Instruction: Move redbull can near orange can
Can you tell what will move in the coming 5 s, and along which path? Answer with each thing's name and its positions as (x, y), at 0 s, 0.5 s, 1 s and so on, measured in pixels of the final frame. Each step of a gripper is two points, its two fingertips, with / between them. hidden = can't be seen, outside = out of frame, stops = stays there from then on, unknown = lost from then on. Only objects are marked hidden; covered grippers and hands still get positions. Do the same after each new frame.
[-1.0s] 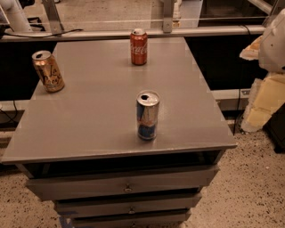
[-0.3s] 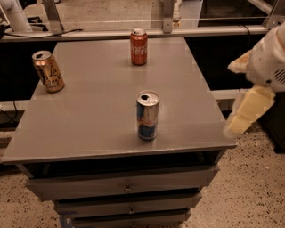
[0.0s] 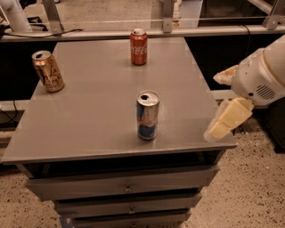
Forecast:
blue and silver Red Bull can: (147, 116) (147, 116) (147, 116) (147, 114) (147, 111) (151, 99) (153, 94) (143, 88) (117, 73) (85, 65) (65, 63)
robot gripper: (208, 138)/(215, 78) (181, 146)/(191, 92) (159, 154)/(171, 102) (145, 141)/(157, 101) (130, 128)/(142, 100) (136, 113)/(146, 88) (137, 107)/(148, 82) (128, 101)/(139, 78) (101, 84)/(113, 65) (70, 75)/(82, 58) (50, 73)/(62, 56)

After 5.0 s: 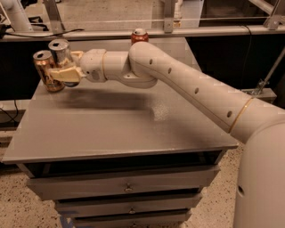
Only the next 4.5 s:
blue and silver Red Bull can: (65, 63) (66, 64) (67, 65) (69, 68) (70, 72) stops
robot gripper: (50, 73)/(62, 56) (51, 73)/(62, 57) (53, 74)/(64, 58) (55, 76)/(65, 60) (55, 80)/(66, 65) (55, 81)/(67, 66) (54, 87)/(70, 65) (57, 93)/(78, 63) (67, 94)/(93, 59) (94, 93)/(122, 58)

